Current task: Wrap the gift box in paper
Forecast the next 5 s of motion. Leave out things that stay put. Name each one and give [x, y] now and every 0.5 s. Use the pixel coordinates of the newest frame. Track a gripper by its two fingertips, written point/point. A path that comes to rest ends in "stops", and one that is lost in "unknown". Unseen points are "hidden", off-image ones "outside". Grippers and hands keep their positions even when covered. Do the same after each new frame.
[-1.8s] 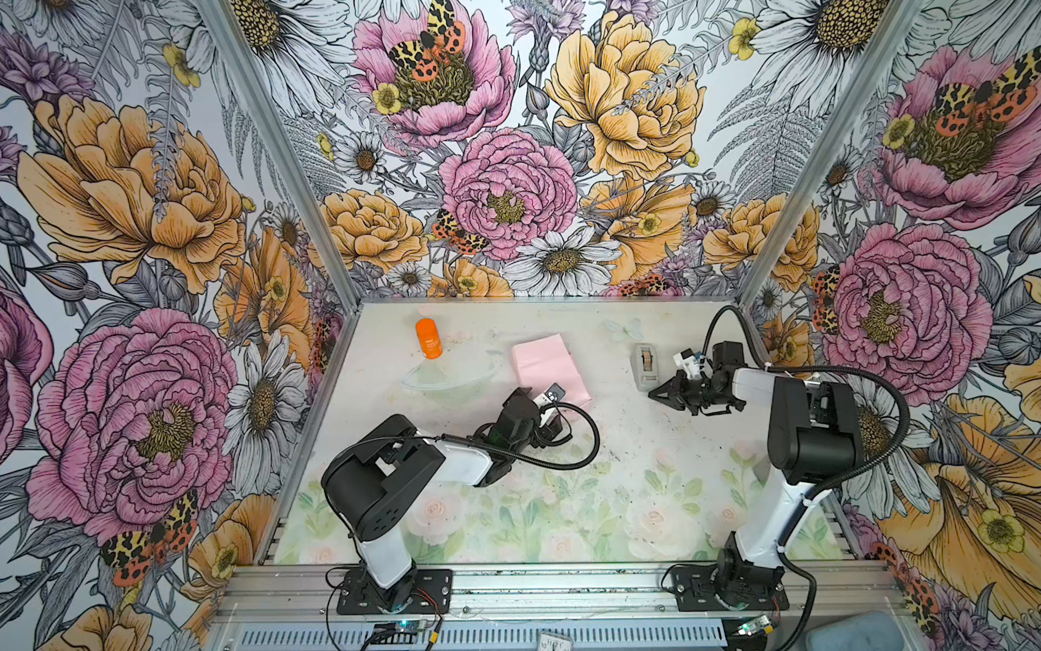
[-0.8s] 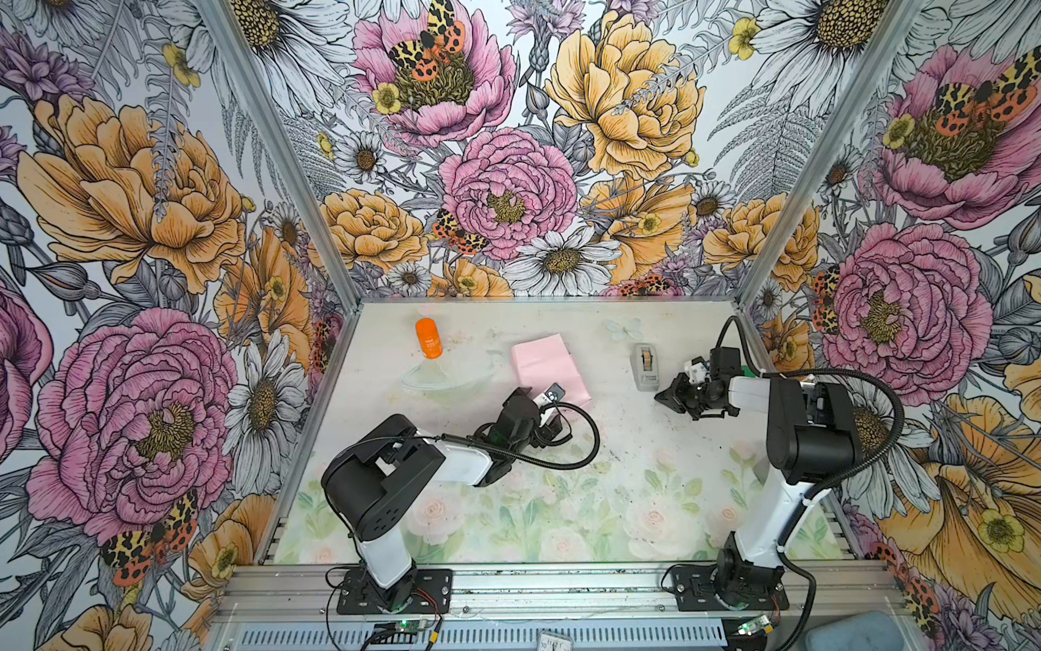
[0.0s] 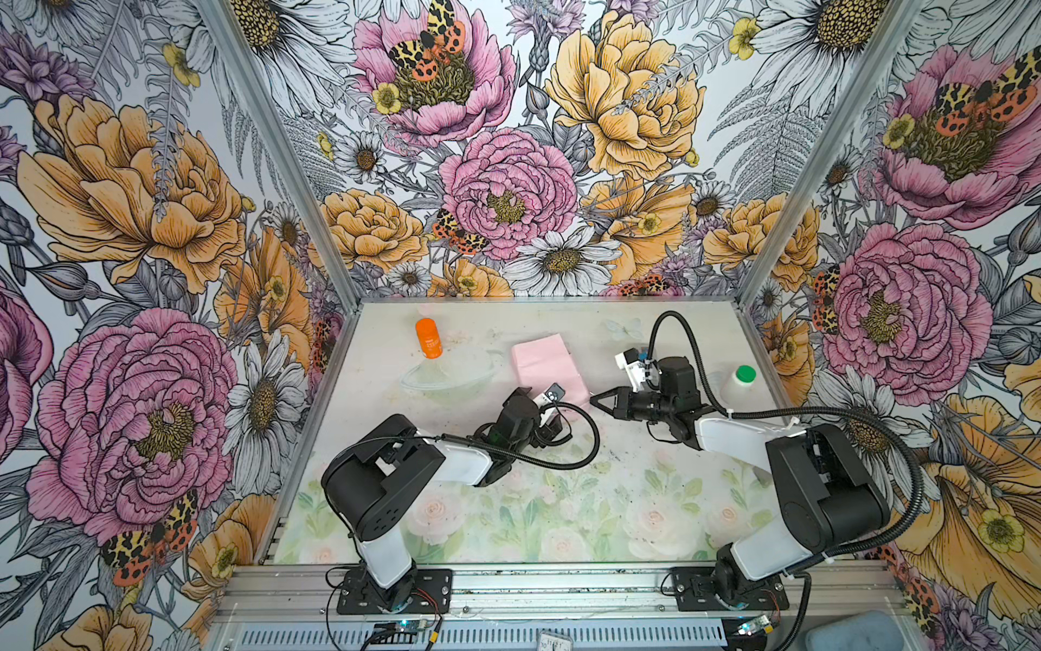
robot's right gripper: [592, 399]/[592, 399] [568, 411]/[568, 411] [566, 416]/[566, 416] [565, 414]/[565, 414] [565, 415]/[565, 415] [564, 415]/[565, 416] [563, 418]/[566, 419] [565, 419]/[566, 419] [565, 419]/[568, 420] [578, 434]/[583, 435] [568, 420]/[568, 420]

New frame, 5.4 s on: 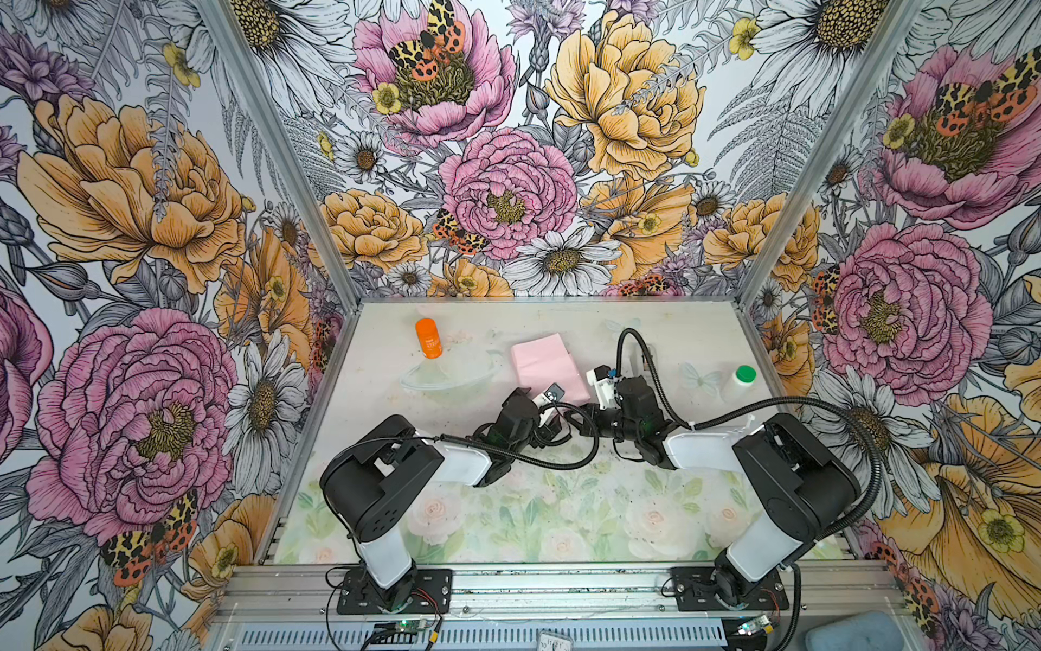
gift box in pink wrapping paper: [550, 376] [548, 374] [547, 374] [544, 373] [543, 373] [542, 373] [539, 374] [537, 375] [534, 376] [531, 379] [528, 382]
robot's left gripper: [531, 391]/[556, 415] [531, 391]/[556, 415] [531, 391]/[556, 415] [530, 391]/[556, 416] [529, 392]/[555, 416] [529, 392]/[555, 416] [527, 392]/[553, 416] [493, 368]/[530, 383] [469, 389]/[502, 384] [478, 400]/[507, 389] [485, 391]/[508, 380]
robot's right gripper: [565, 414]/[565, 414] [568, 412]/[568, 412] [573, 426]/[573, 426] [561, 412]/[562, 412] [562, 410]/[563, 410] [563, 414]/[564, 414] [564, 411]/[564, 411] [573, 390]/[585, 390] [567, 365]/[582, 365] [548, 406]/[563, 408] [551, 374]/[568, 379]

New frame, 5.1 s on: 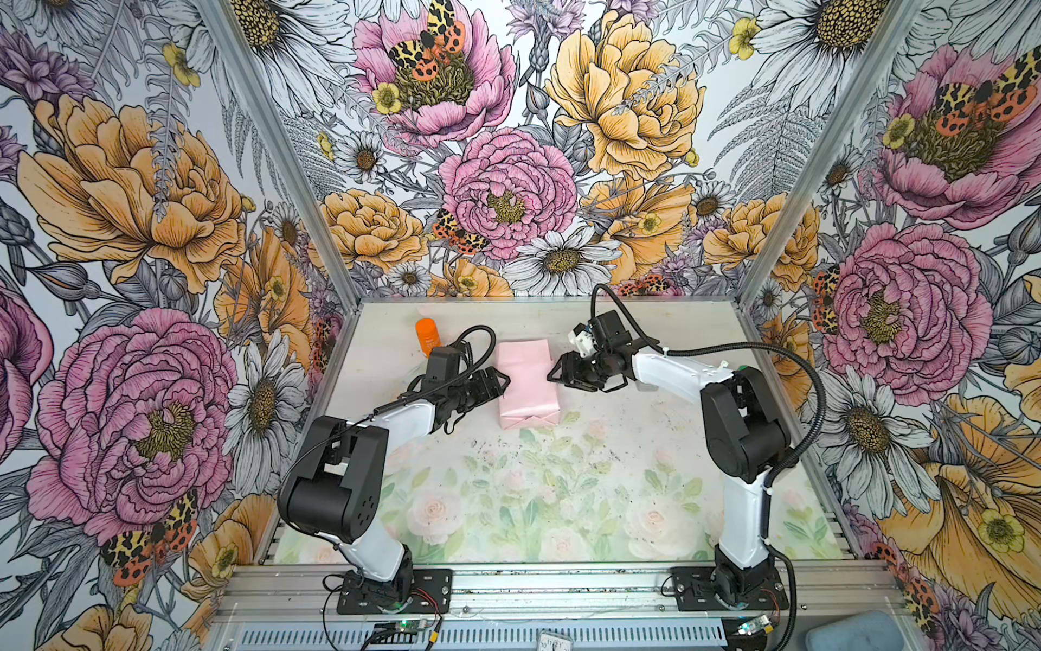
gift box in pink wrapping paper: [527, 382] [536, 384] [545, 385] stops
robot's left gripper: [487, 392]/[509, 380] [504, 390]/[525, 379] stops
robot's right gripper: [549, 377]/[566, 382] [547, 385]/[563, 391] [587, 394]/[605, 402] [574, 384]/[591, 391] [571, 383]/[583, 388] [570, 381]/[583, 386] [573, 382]/[579, 385] [576, 381]/[580, 383] [578, 384]/[579, 384] [576, 385]/[581, 387] [570, 370]/[586, 377]

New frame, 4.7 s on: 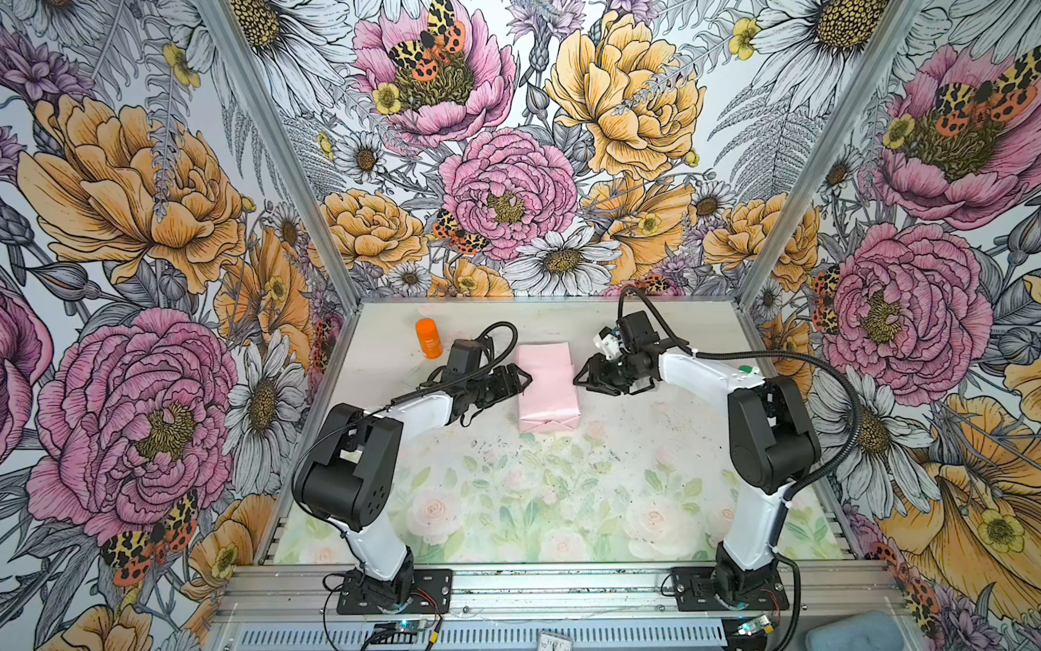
gift box in pink wrapping paper: [548, 386] [547, 385] [549, 381] [556, 378] [556, 396] [555, 415] [556, 424] stops
robot's left gripper: [509, 390]/[531, 379] [510, 393]/[531, 383] [520, 391]/[535, 385] [529, 378]/[545, 378] [528, 407]/[546, 415] [523, 426]/[543, 438] [500, 425]/[531, 440] [503, 440]/[533, 458] [511, 422]/[538, 440] [522, 430]/[543, 446] [526, 440]/[544, 454]
robot's right gripper: [575, 381]/[588, 387] [565, 373]/[580, 380] [564, 374]/[569, 376] [576, 377]/[582, 377] [581, 404]/[586, 402] [579, 434]/[585, 431] [594, 441]/[610, 431] [598, 450]/[620, 433] [582, 446]/[600, 426] [577, 446]/[587, 433] [580, 447]/[585, 441]

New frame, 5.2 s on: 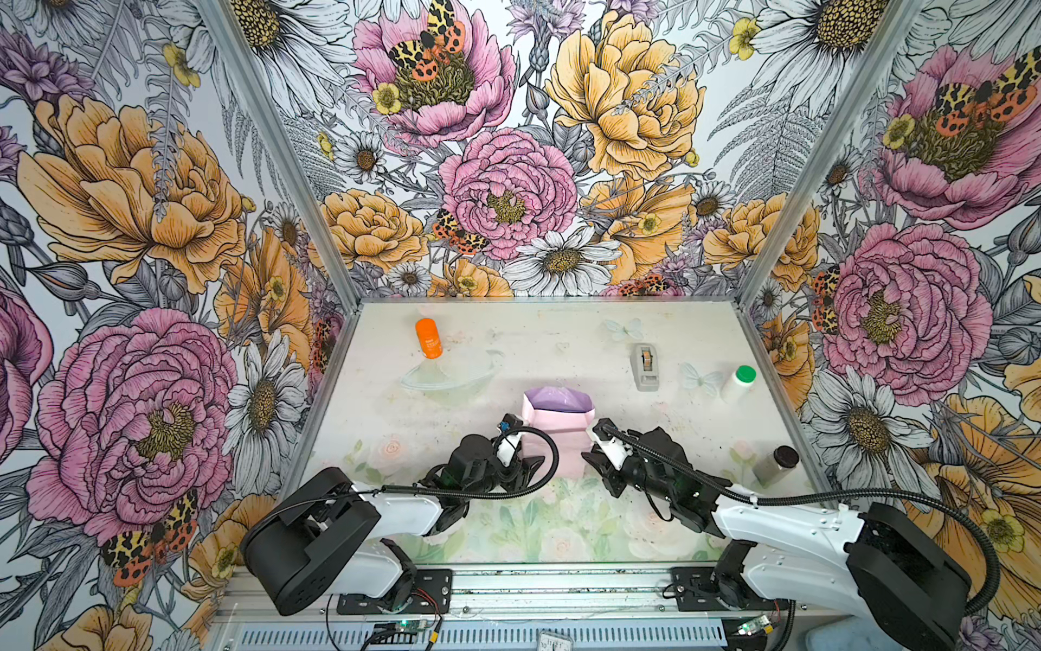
robot's left gripper: [526, 446]/[544, 460] [523, 442]/[548, 460] [508, 427]/[539, 448] [502, 413]/[534, 428] [504, 408]/[536, 422] [503, 410]/[536, 421] [500, 406]/[534, 419] [503, 425]/[535, 443] [506, 426]/[538, 445] [510, 418]/[542, 434] [504, 414]/[538, 426]
robot's right gripper: [582, 456]/[587, 449] [582, 456]/[597, 438] [587, 453]/[610, 427] [571, 446]/[595, 420] [568, 440]/[592, 415] [575, 424]/[602, 405] [575, 425]/[602, 408] [583, 427]/[612, 405] [579, 445]/[605, 421] [573, 438]/[598, 415] [573, 430]/[600, 410]

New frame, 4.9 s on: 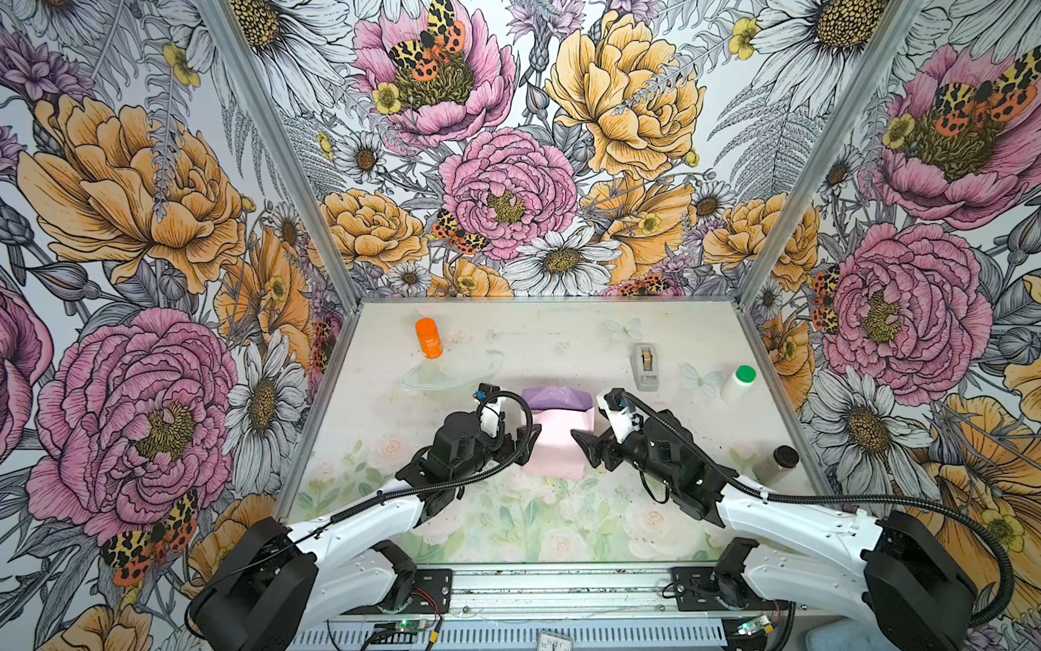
robot's right gripper: [573, 431]/[600, 410] [576, 429]/[602, 411] [575, 428]/[601, 411] [580, 428]/[608, 413] [581, 431]/[609, 412] [577, 434]/[604, 416] [578, 430]/[607, 415] [583, 432]/[613, 418] [579, 430]/[608, 413] [582, 429]/[612, 415] [598, 418]/[631, 404]

